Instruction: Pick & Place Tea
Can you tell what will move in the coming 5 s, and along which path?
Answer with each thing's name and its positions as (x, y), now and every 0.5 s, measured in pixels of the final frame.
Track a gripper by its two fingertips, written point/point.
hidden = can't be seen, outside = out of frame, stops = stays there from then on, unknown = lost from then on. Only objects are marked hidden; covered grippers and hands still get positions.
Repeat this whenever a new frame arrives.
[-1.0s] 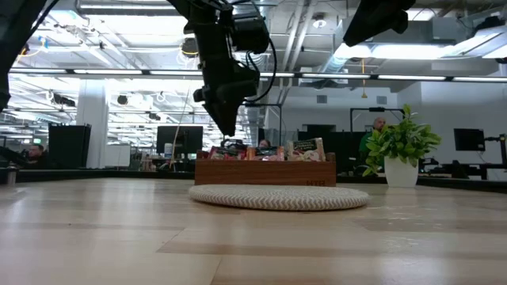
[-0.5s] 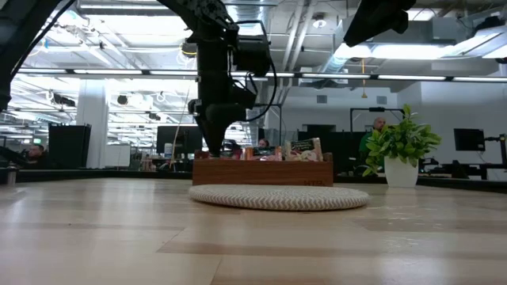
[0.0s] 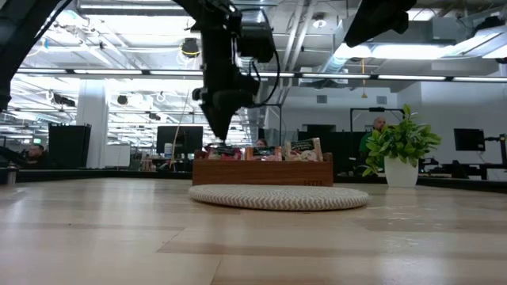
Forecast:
robot's left gripper: (216, 138)/(220, 140) (197, 103)/(200, 106) (165, 71)/(170, 68) (151, 52)/(151, 42) (145, 92)/(145, 81) (144, 85)/(141, 76) (134, 56)/(124, 46) (132, 64)/(123, 54) (132, 67)/(123, 56) stops
robot's right gripper: (346, 43)/(348, 47) (351, 47)/(353, 50) (381, 40)/(382, 42) (411, 39)/(410, 45) (427, 44)/(424, 52) (428, 39)/(425, 46) (436, 32)/(430, 40) (460, 23)/(450, 32) (454, 26)/(444, 34) stops

